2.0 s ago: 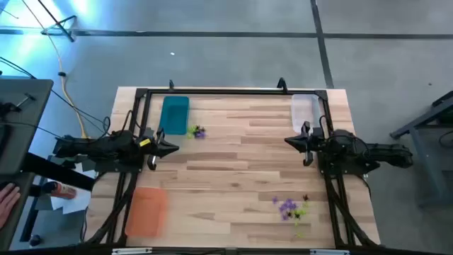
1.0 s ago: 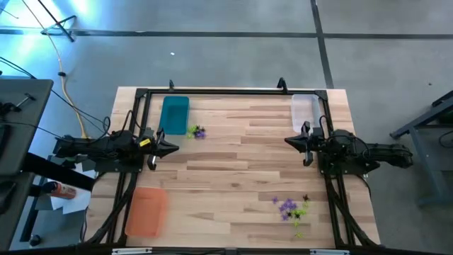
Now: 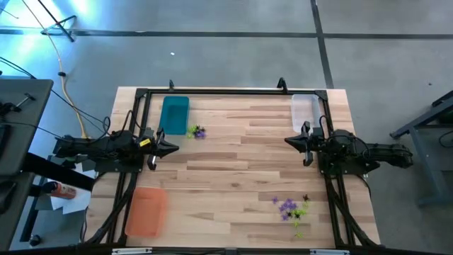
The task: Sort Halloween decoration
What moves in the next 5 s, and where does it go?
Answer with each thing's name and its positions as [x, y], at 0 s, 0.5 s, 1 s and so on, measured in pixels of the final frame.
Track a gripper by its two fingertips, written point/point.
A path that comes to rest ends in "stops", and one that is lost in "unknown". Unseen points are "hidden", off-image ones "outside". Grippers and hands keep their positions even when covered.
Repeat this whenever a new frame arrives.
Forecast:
purple toy spider: [275, 200] [275, 200] [275, 200] [275, 200] hidden hidden hidden hidden hidden hidden [253, 145]
robot's right gripper: [285, 140]/[285, 140] [285, 140]/[285, 140] [285, 140]/[285, 140] [297, 124]/[297, 124] [273, 160]/[273, 159] [276, 206]/[279, 203] [276, 203]/[279, 200] [275, 201]/[278, 198] [276, 200]/[278, 198] [273, 194]/[273, 194] [254, 147]/[254, 147]

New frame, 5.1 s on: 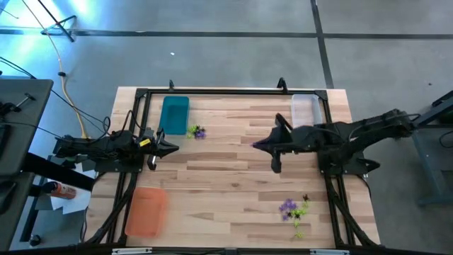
purple toy spider: [253, 145] hidden hidden hidden hidden hidden hidden [297, 111] hidden hidden hidden
robot's left gripper: [179, 149]/[179, 149] [179, 149]/[179, 149] [179, 149]/[179, 149] [179, 149]/[179, 149] [179, 149]/[179, 149] [179, 149]/[179, 149] [179, 149]/[179, 149] [179, 149]/[179, 149] [178, 147]/[178, 147] [179, 133]/[179, 134] [199, 125]/[201, 134]
robot's right gripper: [254, 146]/[254, 145] [277, 122]/[277, 122] [301, 109]/[301, 109] [301, 110]/[301, 110] [299, 113]/[299, 113] [299, 114]/[299, 114] [297, 113]/[303, 113] [292, 78]/[298, 78] [276, 108]/[277, 107] [274, 116]/[274, 116] [276, 129]/[276, 129]

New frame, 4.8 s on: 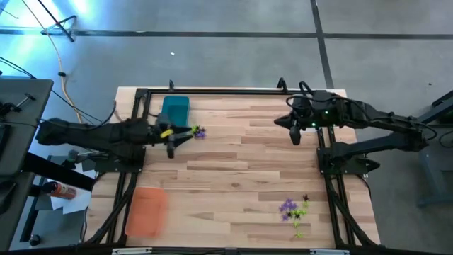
robot's left gripper: [193, 129]/[194, 135] [203, 127]/[206, 135] [189, 133]/[194, 139] [189, 137]/[189, 143] [187, 133]/[187, 139] [189, 141]/[189, 142] [190, 142]/[190, 142] [191, 143]/[191, 145] [190, 140]/[190, 147] [191, 141]/[191, 148] [191, 145]/[191, 145]
robot's right gripper: [275, 124]/[275, 124] [276, 130]/[276, 130] [272, 126]/[272, 126] [265, 128]/[265, 128] stops

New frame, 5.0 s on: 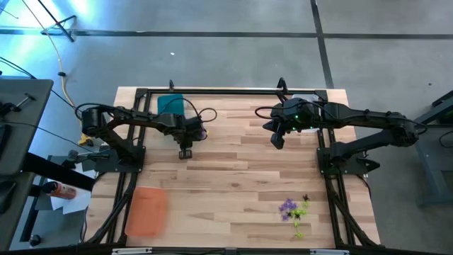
robot's left gripper: [191, 145]/[191, 145] [195, 143]/[195, 144] [188, 131]/[188, 131] [176, 116]/[176, 116] [173, 115]/[173, 115] [172, 116]/[172, 116] [172, 115]/[172, 118] [179, 103]/[181, 109] [206, 105]/[207, 111] [211, 115]/[212, 121] [211, 114]/[212, 120]
robot's right gripper: [263, 127]/[263, 127] [263, 127]/[263, 127] [263, 127]/[263, 127] [260, 124]/[260, 124] [260, 121]/[260, 121] [260, 121]/[260, 121] [260, 121]/[260, 121] [259, 117]/[259, 117] [260, 120]/[260, 120] [270, 157]/[270, 157] [287, 193]/[287, 193]

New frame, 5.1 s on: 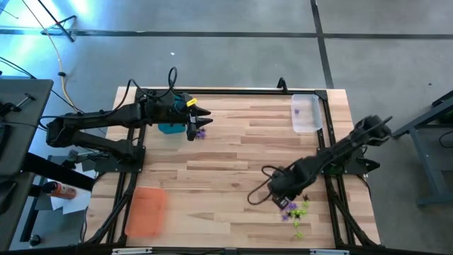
purple toy spider: [289, 202] hidden hidden hidden [300, 196] hidden hidden hidden hidden hidden hidden
robot's left gripper: [211, 114]/[212, 120] [211, 114]/[212, 120] [211, 114]/[212, 120] [211, 112]/[212, 119] [208, 109]/[210, 116] [208, 109]/[210, 116] [208, 109]/[210, 116] [208, 109]/[210, 116] [208, 109]/[210, 116] [207, 105]/[209, 112] [206, 105]/[209, 111]
robot's right gripper: [290, 196]/[292, 195] [288, 204]/[293, 202] [287, 201]/[293, 199] [291, 195]/[292, 195] [289, 170]/[289, 170] [299, 191]/[304, 188] [298, 193]/[303, 191] [298, 194]/[302, 192] [301, 192]/[301, 192] [297, 187]/[297, 187] [296, 197]/[299, 194]

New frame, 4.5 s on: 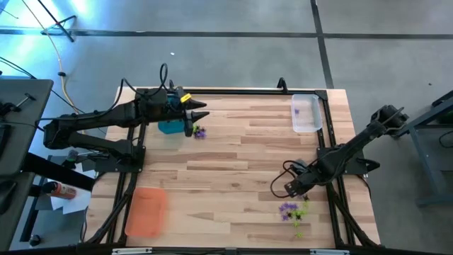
purple toy spider: hidden hidden hidden hidden [263, 152] [261, 135] [260, 119] hidden hidden hidden hidden
robot's left gripper: [207, 105]/[209, 112] [207, 105]/[209, 111] [206, 103]/[208, 110] [202, 93]/[204, 100] [193, 88]/[196, 95] [205, 104]/[206, 112] stops
robot's right gripper: [297, 187]/[297, 187] [296, 196]/[299, 194] [297, 196]/[300, 192] [298, 189]/[298, 189] [264, 156]/[264, 156] [259, 121]/[259, 121] [266, 109]/[266, 109] [305, 119]/[305, 119] [303, 116]/[303, 116] [302, 118]/[306, 119] [285, 95]/[291, 95]

